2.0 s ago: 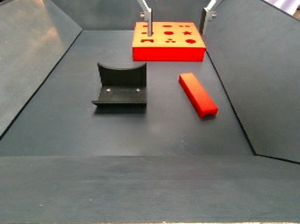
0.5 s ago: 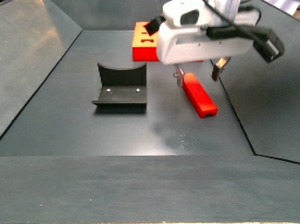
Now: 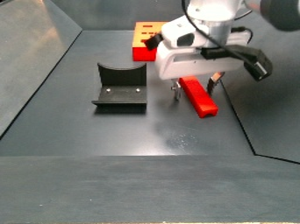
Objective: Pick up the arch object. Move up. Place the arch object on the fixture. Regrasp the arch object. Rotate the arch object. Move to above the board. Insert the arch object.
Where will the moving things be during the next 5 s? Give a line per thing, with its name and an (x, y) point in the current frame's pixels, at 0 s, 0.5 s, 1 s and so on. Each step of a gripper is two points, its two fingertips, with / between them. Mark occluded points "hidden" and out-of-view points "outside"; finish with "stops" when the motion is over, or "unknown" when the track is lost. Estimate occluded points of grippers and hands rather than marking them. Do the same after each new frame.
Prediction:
red arch-shaped peg: (197, 94) (196, 94) (194, 94) (194, 86) (196, 74) (200, 56) (205, 37) (192, 33) (179, 28) (158, 32) (135, 25)
gripper: (178, 97)/(207, 92) (187, 96)/(199, 94) (184, 95)/(197, 93) (182, 91)/(195, 89) (184, 77)/(198, 75) (186, 61)/(200, 60) (190, 39)/(206, 38) (187, 27)/(204, 27) (167, 30)/(183, 30) (146, 32)/(162, 33) (127, 27)/(144, 28)

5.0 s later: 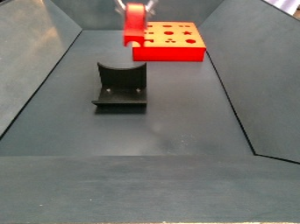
red arch-shaped peg: (135, 25) (119, 24) (121, 32) (121, 44) (121, 63) (121, 71) stops
gripper: (127, 27)/(144, 28) (111, 22)/(129, 23) (111, 20)/(129, 21) (113, 43)/(130, 43) (113, 69)/(128, 69) (113, 70)/(128, 69) (102, 63)/(136, 63) (97, 37)/(135, 37) (94, 7)/(132, 6) outside outside

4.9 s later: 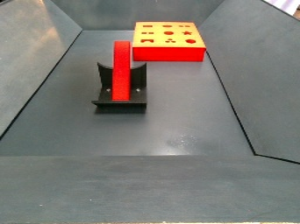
red arch-shaped peg: (121, 72) (121, 72) (121, 72) (121, 72) (121, 72) (121, 72) (121, 72) (122, 71) (127, 67) (145, 49) (163, 30)
gripper: outside outside outside outside outside (98, 1)/outside (102, 33)/(138, 31) (105, 55)/(138, 54) (118, 56)/(133, 55) (129, 38)/(147, 37) (144, 10)/(164, 10)

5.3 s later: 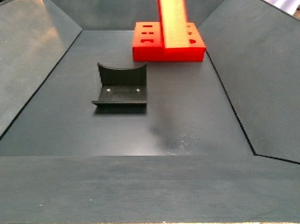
red arch-shaped peg: (174, 20) (179, 22) (184, 24) (186, 24) (188, 24) (189, 24) (192, 24) stops
gripper: outside outside outside outside outside outside/(200, 0) outside/(199, 0) outside/(196, 0) outside outside outside

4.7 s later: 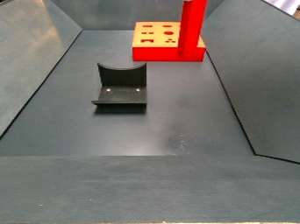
red arch-shaped peg: (192, 24) (193, 24) (194, 27) (191, 40) (187, 56) (186, 63) stops
gripper: outside outside outside (200, 23)/(182, 23) (194, 52)/(178, 52) (206, 42)/(168, 41) (212, 20)/(172, 20) (209, 19)/(175, 23) (204, 17)/(180, 26) (198, 16)/(187, 27) (190, 15)/(195, 28)

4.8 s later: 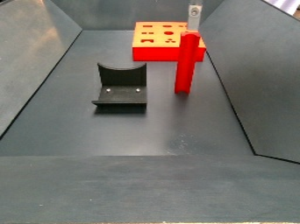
red arch-shaped peg: (186, 63) (186, 63) (186, 63) (186, 63) (186, 63) (186, 63) (186, 63) (187, 63) (192, 44) (196, 24) (192, 6)
gripper: (193, 15)/(192, 28) (187, 15)/(200, 29) (180, 15)/(207, 28) (176, 17)/(212, 26) (173, 19)/(214, 24) (172, 21)/(213, 23) (171, 40)/(209, 40) (179, 56)/(195, 56) (183, 33)/(201, 34) (188, 0)/(209, 1) outside

